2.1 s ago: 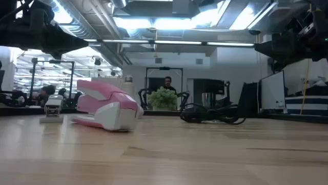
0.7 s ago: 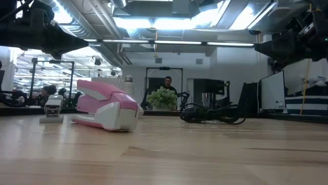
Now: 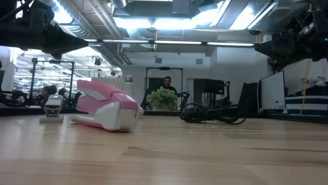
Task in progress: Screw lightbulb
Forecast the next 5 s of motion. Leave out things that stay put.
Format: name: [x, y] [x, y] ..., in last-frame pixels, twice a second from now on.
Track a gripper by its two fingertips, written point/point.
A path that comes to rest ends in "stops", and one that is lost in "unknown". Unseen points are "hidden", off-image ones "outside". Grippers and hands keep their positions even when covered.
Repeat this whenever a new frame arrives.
white light bulb: [128, 100] [128, 100] [128, 100] [128, 100] [128, 100] [128, 100] [128, 100] [128, 100] [129, 99] [145, 77] [161, 55]
robot's left gripper: [88, 44]/[88, 44] [88, 33]/[88, 33] [92, 29]/[92, 29] [113, 34]/[112, 30] [122, 66]/[125, 62] [115, 94]/[121, 91] [129, 83]/[134, 82] [133, 84]/[139, 82] [134, 84]/[138, 82] [141, 75]/[145, 72] [153, 58]/[156, 52]
robot's right gripper: [257, 49]/[257, 49] [257, 46]/[257, 46] [257, 46]/[257, 46] [257, 46]/[257, 47] [257, 47]/[257, 47] [258, 44]/[254, 50] [258, 44]/[254, 51] [258, 44]/[254, 51] [258, 44]/[254, 51] [260, 44]/[255, 48] [262, 44]/[256, 44]

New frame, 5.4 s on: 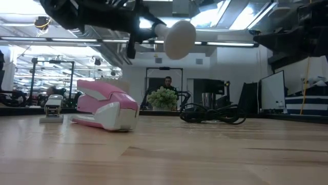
white light bulb: [174, 38] [177, 33] [178, 32] [175, 39] [167, 58] [166, 59] [165, 60] [165, 60] [162, 60] [163, 59] [166, 59]
robot's left gripper: [166, 32]/[168, 25] [168, 28]/[170, 20] [169, 26]/[172, 17] [169, 28]/[172, 19] [166, 43]/[169, 36] [166, 43]/[169, 36] [166, 44]/[169, 37] [166, 44]/[169, 37] [166, 41]/[170, 35] [166, 41]/[170, 35] [167, 39]/[170, 32]
robot's right gripper: [261, 38]/[255, 38] [244, 41]/[238, 41] [213, 22]/[210, 25] [196, 26]/[193, 31] [186, 19]/[183, 24] [186, 19]/[183, 25] [183, 41]/[185, 45] [174, 21]/[176, 39] [157, 31]/[161, 49] [152, 38]/[157, 52] [154, 45]/[157, 51]

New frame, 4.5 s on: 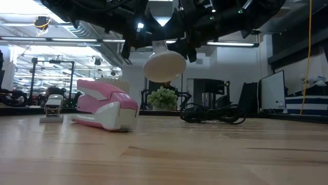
white light bulb: [163, 59] [166, 59] [168, 60] [169, 60] [173, 65] [180, 66] [186, 65] [193, 65] [190, 61] [188, 61] [186, 60]
robot's left gripper: [166, 41]/[170, 35] [167, 39]/[170, 32] [167, 37]/[171, 31] [168, 33]/[171, 27] [168, 31]/[171, 26] [167, 34]/[172, 27] [163, 50]/[168, 45] [159, 65]/[165, 59] [176, 75]/[179, 66] [176, 71]/[179, 60] [177, 67]/[180, 55]
robot's right gripper: [152, 38]/[157, 52] [154, 45]/[157, 51] [156, 50]/[159, 52] [158, 52]/[161, 52] [160, 58]/[163, 57] [178, 71]/[177, 62] [200, 76]/[193, 68] [197, 77]/[190, 69] [184, 69]/[178, 59] [187, 71]/[179, 62] [182, 70]/[176, 61]

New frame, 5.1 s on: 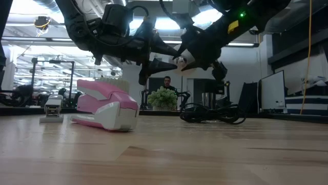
white light bulb: [186, 60] [184, 60] [183, 60] [182, 60] [181, 60] [182, 59] [184, 58] [183, 57] [183, 57] [180, 56] [182, 60]
robot's left gripper: [177, 67]/[180, 55] [178, 66]/[181, 54] [178, 66]/[182, 55] [178, 69]/[182, 56] [176, 72]/[182, 55] [177, 69]/[181, 58] [178, 68]/[181, 60] [178, 68]/[180, 60] [177, 69]/[180, 61] [174, 71]/[177, 64] [173, 72]/[176, 66]
robot's right gripper: [181, 68]/[175, 58] [178, 67]/[172, 57] [179, 68]/[173, 58] [178, 69]/[171, 59] [175, 68]/[169, 57] [177, 67]/[171, 56] [179, 66]/[173, 56] [179, 68]/[171, 53] [184, 67]/[177, 52] [185, 57]/[181, 42] [194, 48]/[193, 33]

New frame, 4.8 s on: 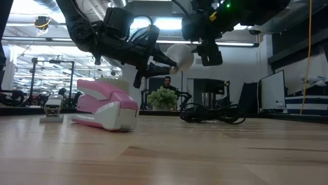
white light bulb: [179, 59] [186, 62] [187, 94] [164, 104] [126, 104] [104, 104] [101, 104] [107, 104] [120, 104] [136, 104] [149, 104]
coiled black power cord: [213, 114] [213, 114] [214, 114] [218, 114] stops
robot's left gripper: [173, 72]/[176, 66] [173, 72]/[176, 66] [175, 70]/[178, 64] [177, 68]/[179, 62] [179, 64]/[180, 56] [164, 33]/[165, 25] [116, 68]/[123, 60] [92, 91]/[101, 87] [99, 90]/[106, 88] [128, 73]/[134, 69] [139, 78]/[145, 73]
robot's right gripper: [193, 51]/[191, 36] [199, 36]/[200, 22] [216, 31]/[224, 21] [209, 60]/[216, 53] [204, 63]/[209, 59] [223, 60]/[229, 57] [221, 66]/[223, 67] [221, 71]/[222, 72] [213, 82]/[215, 82] [194, 82]/[196, 86] [176, 69]/[179, 78]

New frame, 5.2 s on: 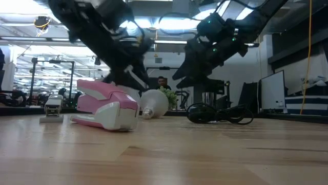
white light bulb: [153, 104] [154, 104] [153, 104] [152, 104] [149, 104] [143, 104] [146, 99] [156, 92] [166, 84] [179, 75] [193, 67]
robot's left gripper: [146, 91]/[151, 86] [143, 101]/[149, 98] [138, 106]/[146, 103] [133, 114]/[148, 106] [140, 118]/[155, 108] [140, 119]/[154, 110] [136, 120]/[150, 112] [145, 115]/[152, 110] [170, 89]/[175, 81] [183, 67]/[188, 60] [205, 71]/[210, 66]
robot's right gripper: [173, 78]/[177, 87] [173, 83]/[179, 91] [174, 83]/[178, 91] [173, 83]/[179, 91] [173, 83]/[179, 91] [173, 84]/[180, 90] [173, 84]/[180, 90] [176, 84]/[181, 90] [201, 67]/[206, 68] [213, 65]/[216, 65] [215, 66]/[218, 65]

